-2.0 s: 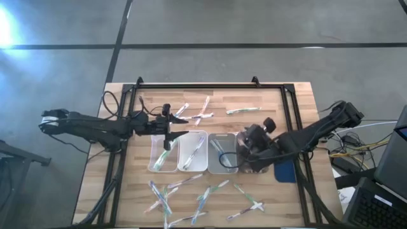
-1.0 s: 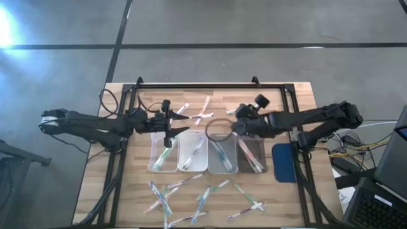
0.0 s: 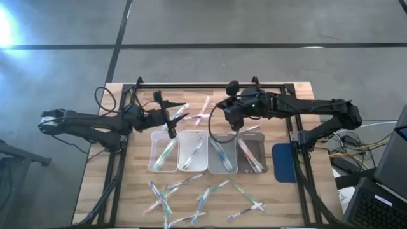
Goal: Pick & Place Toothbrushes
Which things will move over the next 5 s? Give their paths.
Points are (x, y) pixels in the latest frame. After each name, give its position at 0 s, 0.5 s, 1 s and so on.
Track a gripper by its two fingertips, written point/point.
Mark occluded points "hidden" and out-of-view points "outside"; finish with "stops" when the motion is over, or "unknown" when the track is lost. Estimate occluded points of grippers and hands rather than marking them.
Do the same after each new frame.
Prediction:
robot's left gripper: (186, 104)/(189, 113) (186, 103)/(189, 113) (188, 108)/(190, 117) (188, 114)/(190, 122) (188, 119)/(190, 127) stops
robot's right gripper: (216, 105)/(216, 105) (211, 127)/(211, 127) (209, 164)/(209, 164) (208, 183)/(208, 183) (205, 190)/(203, 187) (207, 196)/(202, 189) (207, 199)/(203, 193) (208, 199)/(203, 192) (208, 197)/(205, 193) (207, 195)/(206, 193) (207, 194)/(206, 194)

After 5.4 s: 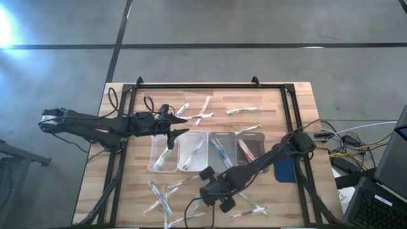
blue wrapped toothbrush: (203, 200) (203, 200) (203, 199) (203, 199) (203, 199) (204, 198) (204, 196) (203, 195) (199, 192) (192, 179) (198, 159)
robot's right gripper: (209, 192)/(209, 192) (208, 185)/(208, 185) (212, 182)/(212, 182) (211, 188)/(207, 183) (211, 188)/(205, 182) (211, 187)/(207, 182) (210, 185)/(209, 184) (209, 186)/(209, 186) (207, 189)/(207, 188) (210, 176)/(210, 175) (217, 162)/(218, 161)

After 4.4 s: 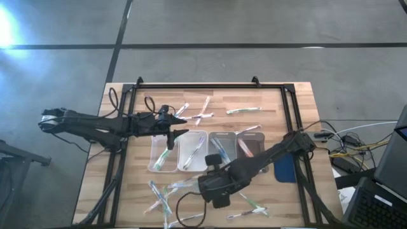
blue wrapped toothbrush: (191, 183) (197, 163) (203, 145) (216, 133) (236, 120) (233, 129) (226, 139) (222, 145) (221, 147) stops
robot's right gripper: (208, 181)/(208, 180) (218, 164)/(218, 164) (215, 153)/(216, 152) (228, 143)/(229, 142) (251, 128)/(251, 128) (241, 141)/(241, 141) (235, 148)/(235, 148) (229, 153)/(230, 152) (228, 155)/(228, 155) stops

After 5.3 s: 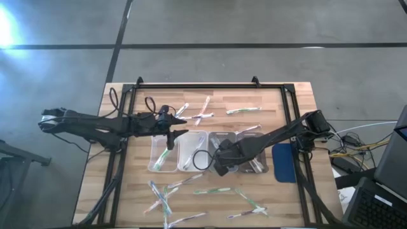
robot's right gripper: (226, 161)/(227, 160) (225, 162)/(226, 161) (223, 164)/(227, 161) (225, 163)/(230, 158) (223, 161)/(226, 157) (220, 148)/(220, 147) (223, 141)/(223, 141) (249, 125)/(249, 125) (261, 122)/(261, 122) (253, 135)/(253, 135) (251, 138)/(251, 138)

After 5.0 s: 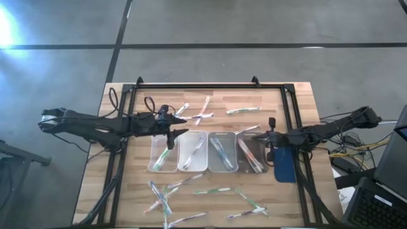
robot's left gripper: (187, 121)/(189, 129) (184, 114)/(187, 122) (182, 110)/(185, 117) (182, 110)/(185, 117) (181, 98)/(186, 105) (186, 89)/(190, 96) (196, 95)/(197, 103) (198, 102)/(199, 109) (200, 112)/(201, 118) stops
robot's right gripper: (251, 138)/(251, 138) (258, 137)/(258, 137) (259, 136)/(259, 136) (259, 137)/(259, 137) (259, 137)/(259, 137) (259, 137)/(259, 137) (259, 134)/(259, 133) stops

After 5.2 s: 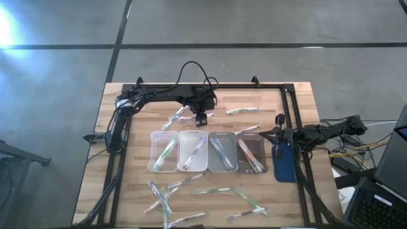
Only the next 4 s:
purple wrapped toothbrush: (196, 117) (196, 117) (197, 116) (197, 116) (198, 116) (199, 116) (203, 115) (205, 118) (204, 125)
robot's left gripper: (203, 111)/(204, 117) (202, 113)/(203, 119) (204, 114)/(205, 116) (204, 114)/(205, 116) (204, 115)/(205, 116) (207, 112)/(207, 113) (212, 112)/(212, 113) (214, 122)/(214, 123) (209, 135)/(208, 136)

